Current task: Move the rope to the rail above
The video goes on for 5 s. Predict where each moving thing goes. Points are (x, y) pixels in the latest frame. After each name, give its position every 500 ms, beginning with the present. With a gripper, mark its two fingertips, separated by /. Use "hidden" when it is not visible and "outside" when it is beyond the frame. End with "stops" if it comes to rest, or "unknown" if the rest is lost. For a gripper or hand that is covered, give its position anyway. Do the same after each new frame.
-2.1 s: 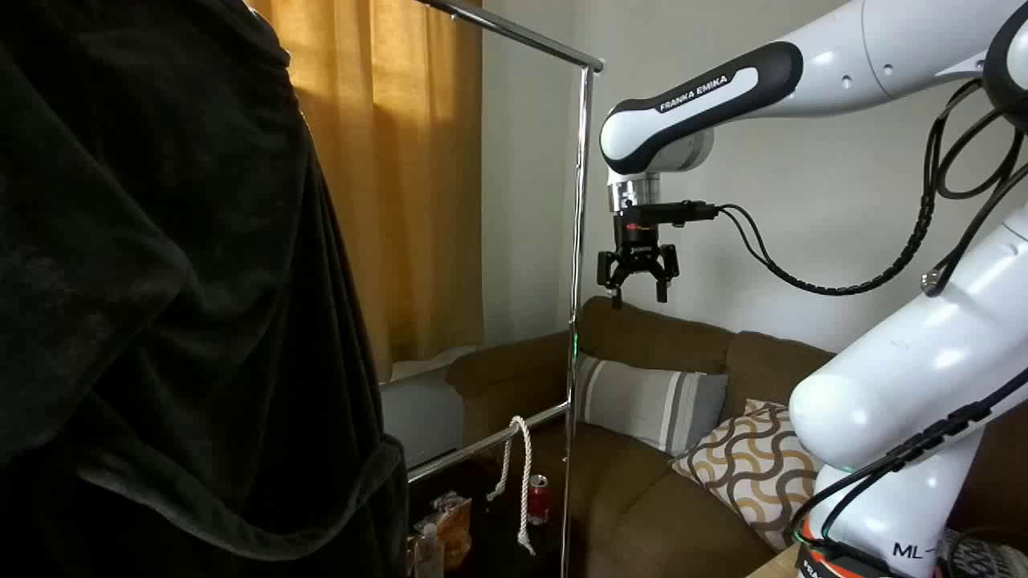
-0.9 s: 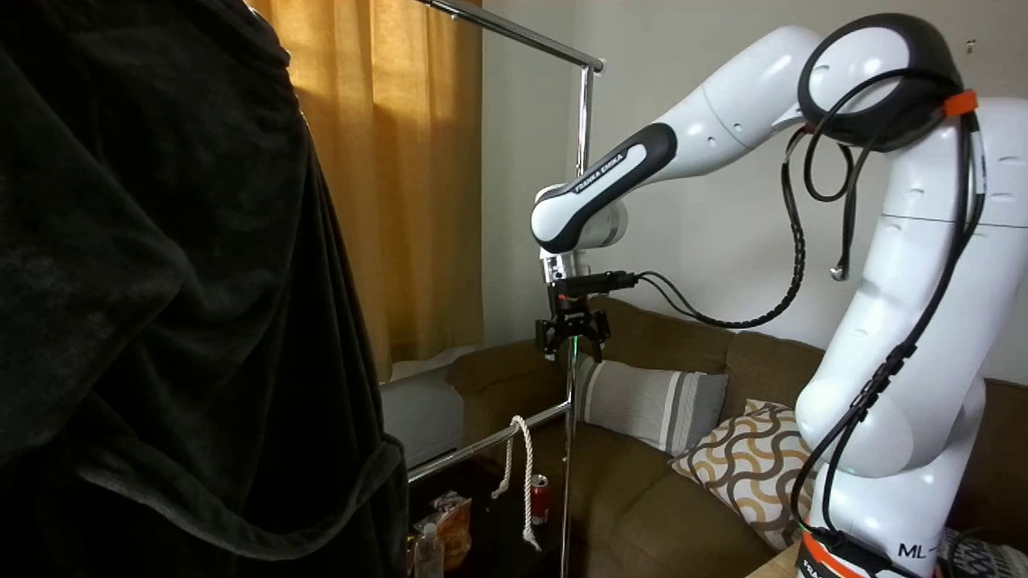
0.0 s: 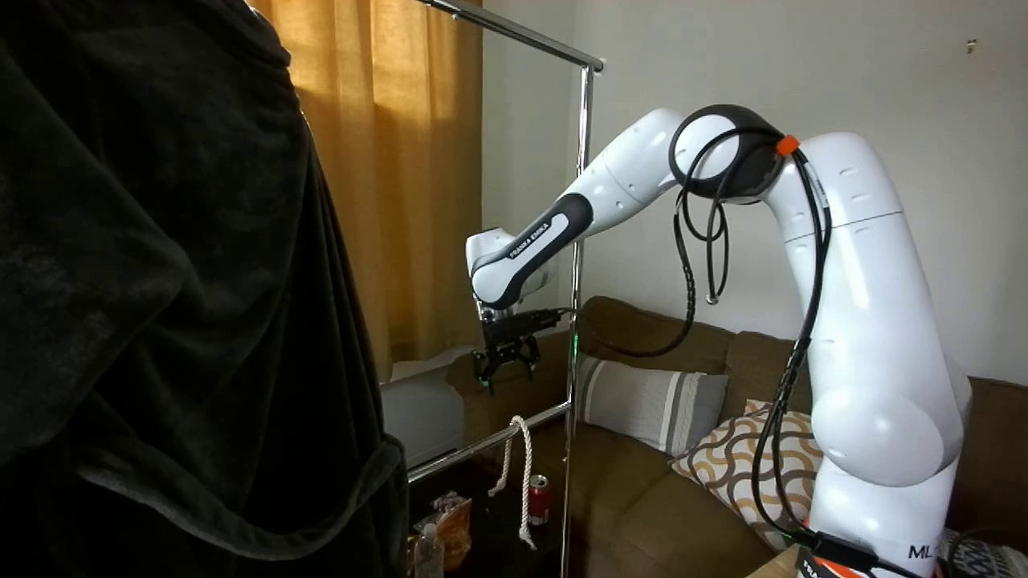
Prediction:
gripper: (528, 381)/(494, 394) (525, 382)/(490, 395) (526, 395)/(493, 408) (519, 412)/(487, 424) (518, 424)/(486, 436) (523, 435)/(497, 446) (514, 439)/(500, 445) (522, 436)/(491, 449) (521, 439)/(489, 454) (518, 443)/(488, 458) (514, 447)/(486, 461)

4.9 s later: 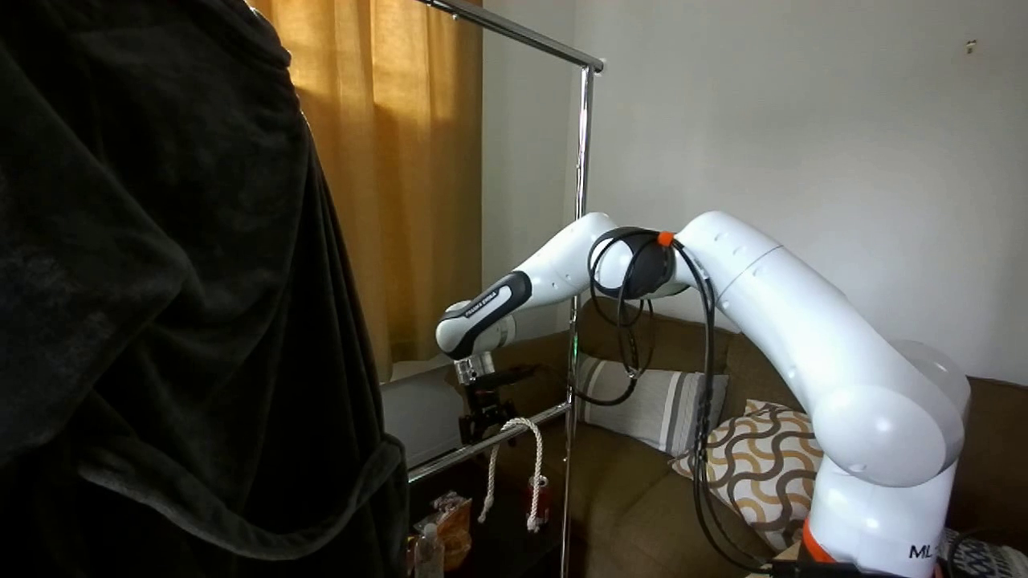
white rope: (514, 469) (514, 469) (514, 467) (503, 462) (487, 448) (480, 432) (479, 408) (479, 396) (469, 360) (457, 318) (464, 273)
gripper: (513, 447)/(485, 461) (514, 455)/(497, 464) (506, 462)/(504, 463) (486, 446)/(484, 447) (462, 416)/(460, 418) (453, 388)/(452, 390) (451, 352)/(450, 354) (456, 336)/(454, 338) (452, 323)/(450, 325) (445, 264)/(444, 266) (454, 203)/(451, 205)

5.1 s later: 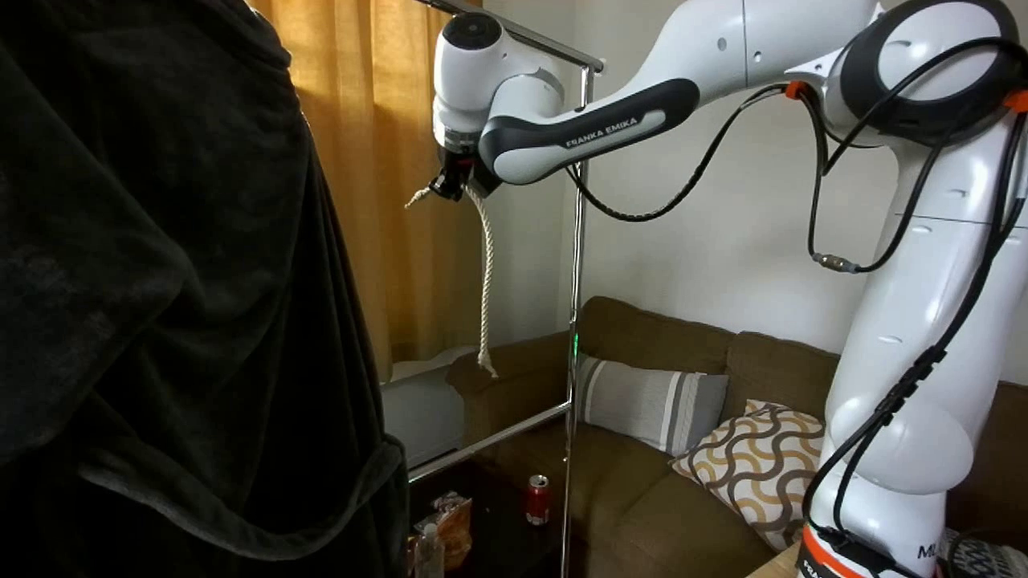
white rope: (466, 267) (472, 240) (479, 227) (501, 198) (525, 167) (548, 132) (569, 102) (587, 72) (569, 45) (511, 54) (486, 61)
gripper: (456, 196)/(454, 198) (464, 174)/(462, 176) (466, 146)/(463, 148) (488, 130)/(486, 132) (507, 95)/(506, 97) (529, 61)/(528, 63) (548, 14)/(547, 17) outside outside outside outside

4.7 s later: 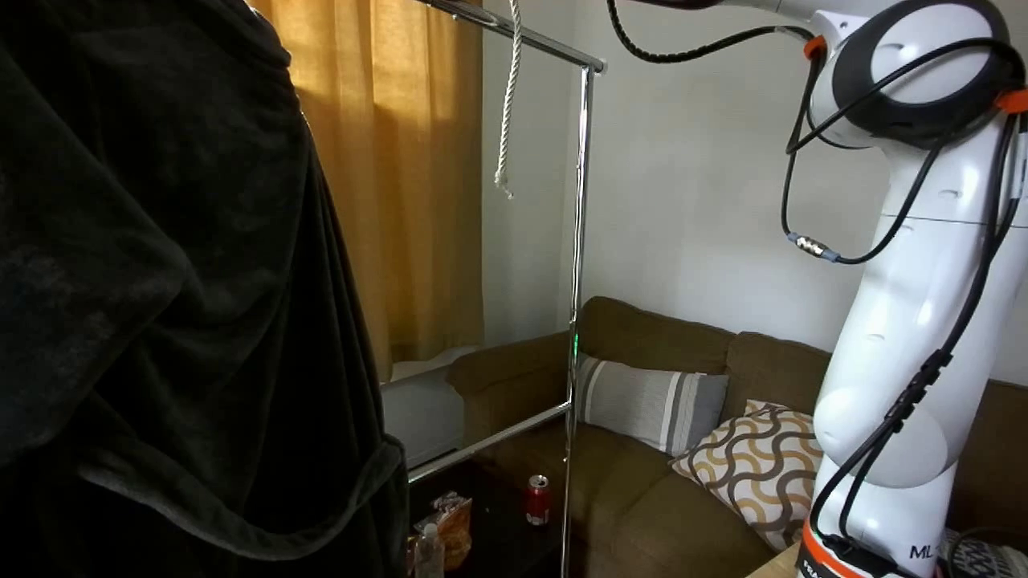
white rope: (490, 58) (483, 63) (483, 68) (483, 71) (493, 82) (505, 94) stops
gripper: outside outside outside (472, 0)/(469, 1) (486, 15)/(483, 16) (493, 45)/(490, 45) (503, 55)/(488, 57) (515, 47)/(478, 49) (513, 28)/(472, 27) (508, 5)/outside (505, 10)/(462, 4)

